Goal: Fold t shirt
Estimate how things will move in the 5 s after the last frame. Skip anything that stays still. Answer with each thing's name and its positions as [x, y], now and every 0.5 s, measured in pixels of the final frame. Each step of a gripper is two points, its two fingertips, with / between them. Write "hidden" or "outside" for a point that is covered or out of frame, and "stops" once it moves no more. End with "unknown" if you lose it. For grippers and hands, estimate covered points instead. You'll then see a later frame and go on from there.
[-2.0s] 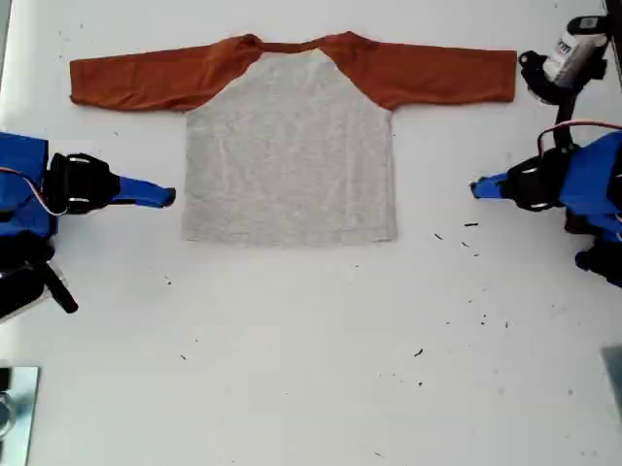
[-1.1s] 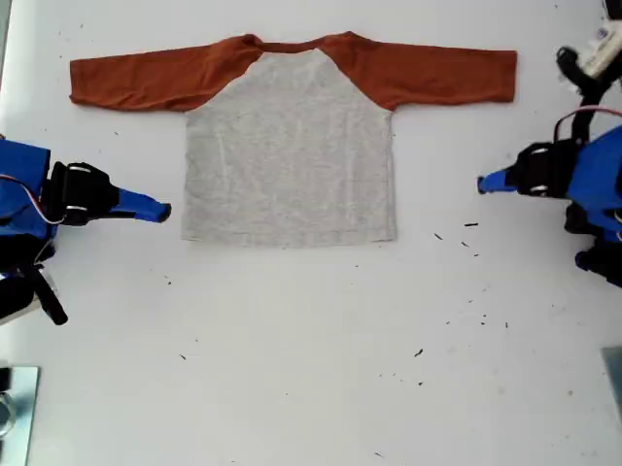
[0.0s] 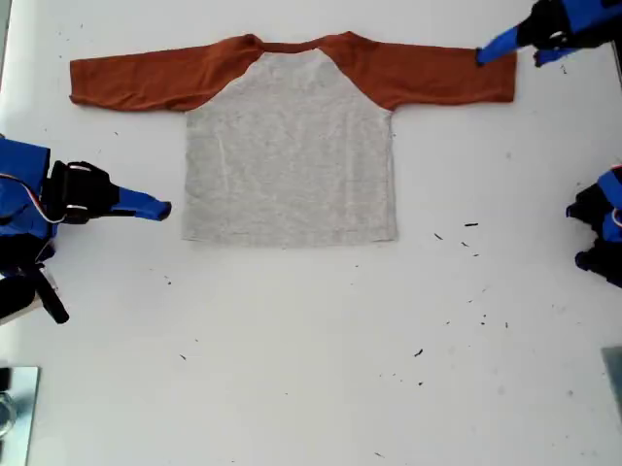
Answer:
gray t-shirt with rust sleeves: [292, 128] [298, 127] [310, 126] [306, 128] [296, 132] [290, 134] [290, 134] [290, 134] [290, 134] [284, 133] [279, 131]
robot's left gripper: [166, 219]/[166, 219] [166, 219]/[166, 219] [166, 219]/[166, 219] [166, 219]/[166, 219] [166, 219]/[166, 219] [166, 215]/[166, 215] [133, 127]/[161, 112] [84, 83]/[127, 48] [96, 106]/[129, 72] [99, 87]/[100, 86] [107, 14]/[108, 13]
robot's right gripper: [529, 46]/[578, 46] [504, 80]/[525, 81] [515, 44]/[520, 44] [360, 117]/[365, 114] [426, 87]/[451, 82] [482, 161]/[486, 161] [478, 168]/[482, 167] [476, 171]/[480, 170] [475, 175]/[478, 174] [470, 180]/[473, 179] [468, 182]/[472, 181]

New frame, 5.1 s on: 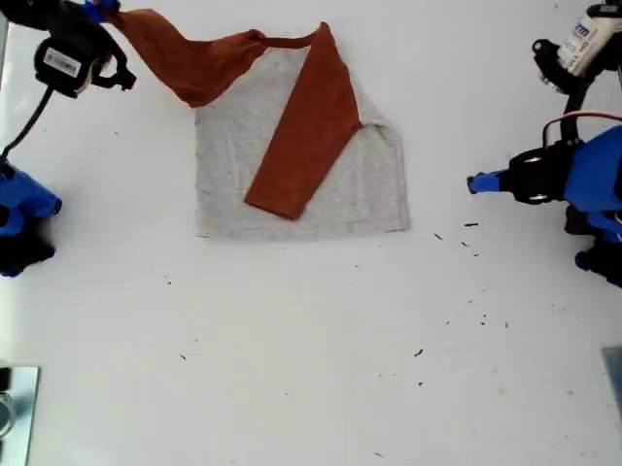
gray t-shirt with rust sleeves: [279, 131] [297, 142] [302, 147] [302, 147] [302, 147] [302, 147] [302, 146] [303, 152] [296, 178] [273, 132] [271, 124]
robot's left gripper: [121, 15]/[122, 14] [295, 119]/[296, 118] [270, 84]/[287, 78] [147, 171]/[148, 170] [163, 193]/[194, 187] [180, 224]/[218, 222] [196, 223]/[214, 222] [226, 237]/[226, 237] [217, 218]/[218, 218] [179, 108]/[209, 85] [149, 70]/[165, 57]
robot's right gripper: [468, 182]/[472, 181] [469, 183]/[472, 182] [469, 183]/[472, 182] [469, 183]/[472, 182] [451, 162]/[485, 156] [399, 195]/[432, 187] [392, 210]/[407, 208] [393, 213]/[397, 211] [379, 161]/[384, 160] [347, 27]/[378, 43] [484, 11]/[504, 28]

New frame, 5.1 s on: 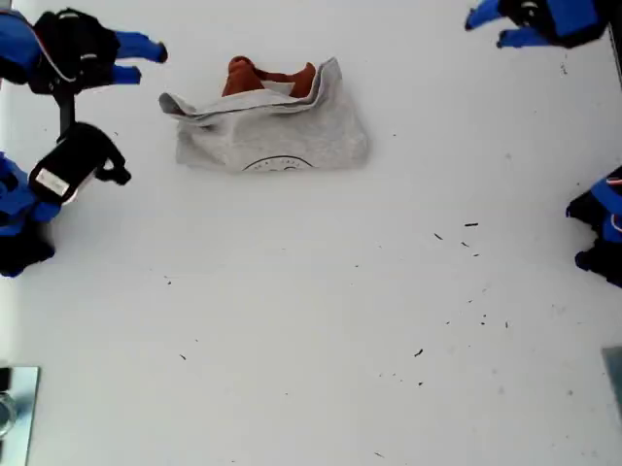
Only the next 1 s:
robot's left gripper: [152, 76]/[166, 65] [162, 195]/[163, 195] [162, 240]/[165, 240]
robot's right gripper: [491, 24]/[508, 38] [477, 159]/[480, 160] [477, 186]/[481, 185]

